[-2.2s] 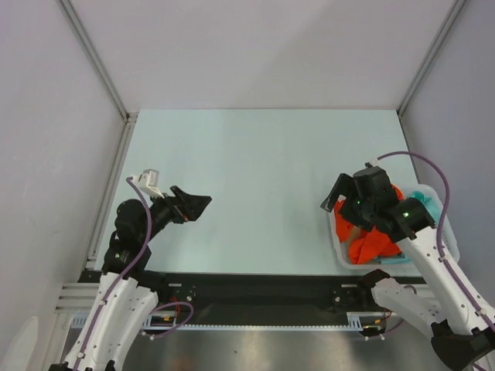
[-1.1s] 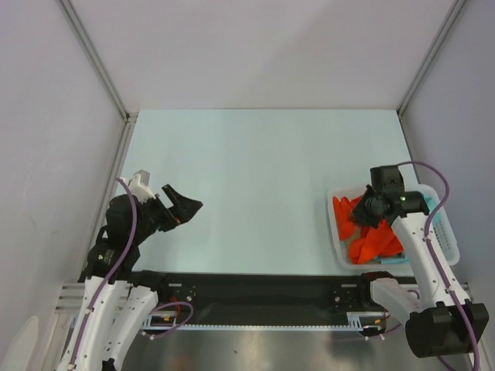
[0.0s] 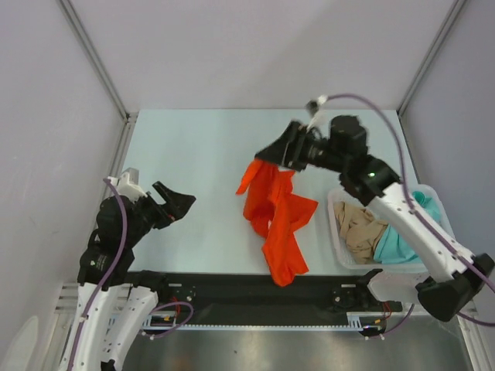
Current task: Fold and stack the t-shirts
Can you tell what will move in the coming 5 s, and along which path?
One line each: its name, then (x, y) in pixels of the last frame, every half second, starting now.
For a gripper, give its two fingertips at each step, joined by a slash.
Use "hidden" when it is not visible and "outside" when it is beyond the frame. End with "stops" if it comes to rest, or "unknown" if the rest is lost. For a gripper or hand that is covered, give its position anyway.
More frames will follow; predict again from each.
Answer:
orange t-shirt: (278, 216) (274, 223) (273, 224) (273, 224) (273, 222) (233, 205) (185, 185) (175, 188) (207, 202) (217, 212) (219, 210)
robot's left gripper: (175, 205)/(193, 196) (212, 218)/(229, 214) (227, 219)/(246, 216) (226, 214)/(247, 216) (233, 213)/(233, 213) (199, 159)/(199, 159) (102, 121)/(102, 121) (136, 72)/(136, 72) (227, 123)/(247, 127) (182, 201)/(207, 199) (168, 249)/(189, 236)
robot's right gripper: (257, 154)/(266, 158) (272, 235)/(283, 232) (268, 272)/(283, 264) (271, 270)/(285, 263) (276, 266)/(277, 266) (248, 231)/(248, 231) (221, 211)/(221, 211) (216, 206)/(216, 206) (282, 193)/(291, 196) (268, 220)/(282, 220) (272, 215)/(290, 212)

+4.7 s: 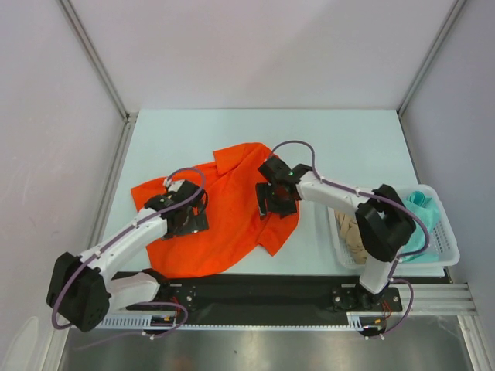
orange t-shirt: (217, 212) (221, 209) (237, 195) stops
robot's left gripper: (174, 234)/(200, 227) (181, 242)/(189, 237) (196, 181)/(196, 181) (164, 208)/(182, 199) (172, 222)/(183, 215) (178, 221)/(178, 221) (201, 179)/(206, 177) (180, 202)/(191, 198) (175, 189)/(184, 184) (178, 184)/(186, 179) (182, 184)/(185, 183)
robot's right gripper: (263, 218)/(281, 216) (276, 215)/(292, 213) (287, 210)/(306, 207) (280, 218)/(296, 214) (276, 226)/(293, 223) (278, 228)/(295, 225) (280, 228)/(297, 227) (284, 232)/(301, 231) stops

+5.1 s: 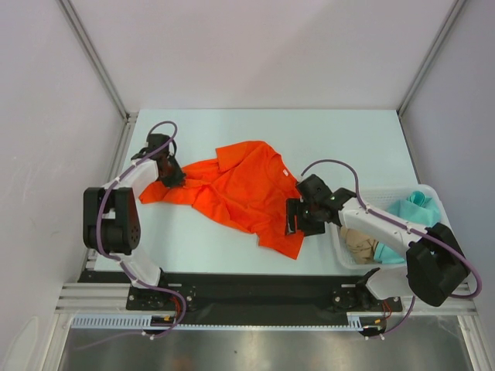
orange t-shirt: (239, 195) (240, 195) (242, 195) (242, 195) (240, 194) (233, 178) (227, 161) (217, 195) (220, 216) (231, 199) (231, 213)
robot's left gripper: (183, 184)/(183, 184) (176, 189)/(176, 189) (174, 205)/(174, 205) (174, 207)/(174, 207) (172, 207)/(172, 207) (155, 176)/(155, 176) (108, 118)/(108, 118) (31, 155)/(31, 155) (102, 100)/(102, 100) (78, 123)/(78, 123) (63, 155)/(63, 155)
robot's right gripper: (286, 234)/(304, 234) (292, 254)/(308, 253) (295, 253)/(304, 254) (293, 254)/(300, 255) (294, 253)/(294, 253) (314, 172)/(314, 172) (339, 124)/(339, 124) (384, 138)/(384, 138) (338, 112)/(338, 112) (375, 121)/(375, 121) (398, 136)/(398, 136)

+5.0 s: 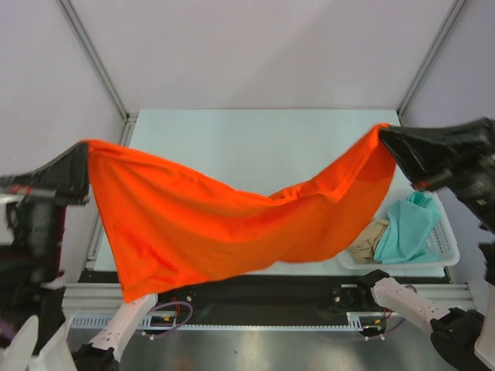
orange t-shirt: (230, 217) (244, 233) (247, 206) (247, 208) (247, 214) (247, 221) stops
robot's left gripper: (86, 135)/(86, 135) (167, 155)/(167, 155) (181, 148)/(181, 148) (178, 150)/(178, 150) (171, 160)/(171, 160) (167, 176)/(167, 176) (166, 180)/(166, 180) (167, 183)/(167, 183) (166, 186)/(166, 186) (166, 186)/(166, 186) (161, 192)/(169, 189)
robot's right gripper: (374, 120)/(374, 120) (298, 137)/(298, 137) (304, 124)/(304, 124) (302, 141)/(302, 141) (311, 165)/(311, 165) (312, 188)/(312, 188) (314, 199)/(314, 199) (315, 205)/(315, 205) (313, 211)/(313, 211) stops

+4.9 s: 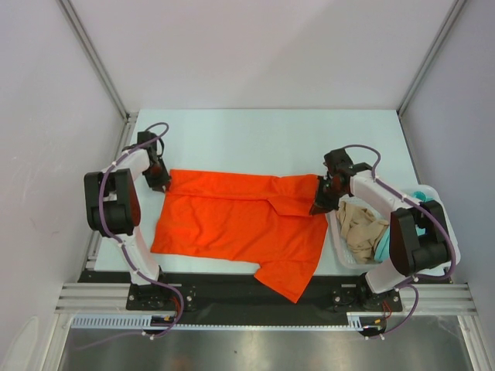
orange t-shirt: (247, 221) (247, 221) (247, 221) (247, 221) (242, 221) (229, 218) (229, 218) (231, 217) (231, 216) (228, 204) (228, 203)
robot's left gripper: (164, 191)/(167, 189) (149, 175)/(167, 168) (164, 168)/(177, 164) (168, 172)/(176, 169) (171, 174)/(171, 174) (154, 172)/(154, 172) (154, 172)/(154, 172) (155, 172)/(155, 172) (155, 172)/(155, 172) (149, 158)/(156, 154) (128, 184)/(145, 174)
robot's right gripper: (311, 213)/(312, 213) (304, 192)/(319, 195) (298, 181)/(312, 184) (303, 179)/(317, 182) (308, 174)/(324, 178) (303, 166)/(312, 169) (301, 169)/(305, 171) (308, 168)/(308, 168) (308, 168)/(308, 168) (302, 148)/(309, 152) (297, 170)/(313, 172)

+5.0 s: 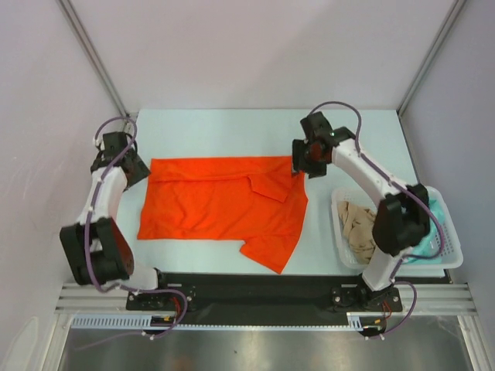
orange t-shirt: (228, 203) (228, 203) (228, 203) (228, 203) (227, 204) (227, 204) (227, 205) (226, 207) (225, 201) (224, 194) (224, 191)
robot's left gripper: (127, 187)/(143, 177) (131, 242)/(139, 230) (137, 242)/(143, 232) (137, 243)/(141, 237) (139, 238)/(139, 238) (138, 238)/(138, 238) (138, 239)/(138, 239) (137, 246)/(137, 246) (134, 241)/(134, 241) (138, 227)/(138, 227) (140, 214)/(140, 214)
robot's right gripper: (294, 175)/(309, 176) (288, 223)/(297, 224) (283, 219)/(291, 219) (285, 222)/(294, 223) (292, 247)/(300, 249) (280, 245)/(287, 249) (285, 247)/(287, 248) (297, 239)/(297, 239) (295, 217)/(295, 217) (296, 198)/(296, 198) (295, 186)/(295, 186)

